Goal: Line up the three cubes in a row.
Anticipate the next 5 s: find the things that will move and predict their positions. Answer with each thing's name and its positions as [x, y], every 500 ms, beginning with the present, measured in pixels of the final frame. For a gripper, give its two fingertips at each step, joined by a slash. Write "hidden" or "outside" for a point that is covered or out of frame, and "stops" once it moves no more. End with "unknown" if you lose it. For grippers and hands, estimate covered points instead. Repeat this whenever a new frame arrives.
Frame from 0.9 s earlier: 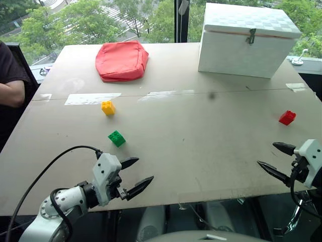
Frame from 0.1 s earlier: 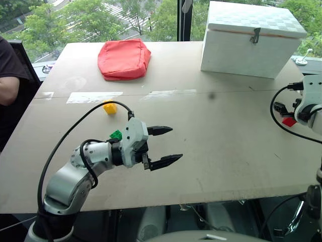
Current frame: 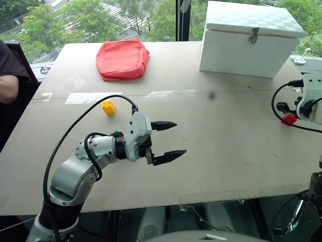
red cube: [287, 118] [285, 116] [283, 115] [225, 113] [208, 124] stops
green cube: [116, 139] hidden hidden [111, 141] hidden hidden [115, 140] [115, 140] [126, 136] [155, 125] [170, 125]
left gripper: [177, 125]/[187, 151] [185, 123]/[194, 150] [185, 119]/[196, 145] [162, 125]/[177, 146] [153, 129]/[168, 151] [150, 134]/[164, 156] [143, 137]/[157, 158] [115, 129]/[132, 142] [122, 125]/[135, 137] [156, 119]/[162, 131] [174, 119]/[176, 131]
right gripper: [297, 101]/[277, 104] [293, 107]/[275, 114] [289, 108]/[277, 115] [223, 108]/[219, 120] [205, 116]/[206, 131] [202, 116]/[205, 133] [202, 111]/[205, 132] [208, 118]/[207, 148] [220, 124]/[214, 156] [237, 126]/[225, 154] [246, 131]/[233, 158]

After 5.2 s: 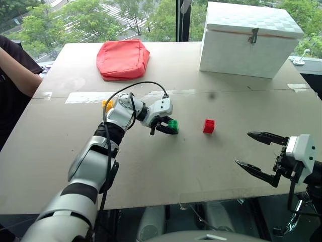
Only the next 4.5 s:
yellow cube: [110, 107] [110, 107] [112, 106] [111, 106] [111, 105] [130, 113] [145, 122] [150, 125] [150, 124] [147, 126]
left gripper: [176, 121]/[178, 133] [181, 118]/[182, 134] [136, 99]/[147, 107] [109, 95]/[125, 97] [105, 100]/[119, 101] [129, 107]/[137, 113] [148, 115]/[151, 125] [153, 118]/[154, 129] [153, 115]/[155, 127] [150, 108]/[151, 124]
right gripper: [247, 134]/[235, 161] [246, 134]/[233, 161] [238, 129]/[227, 157] [232, 125]/[222, 153] [232, 123]/[221, 151] [237, 125]/[226, 153] [240, 129]/[229, 157] [242, 131]/[230, 159] [241, 132]/[230, 162] [242, 132]/[231, 161]

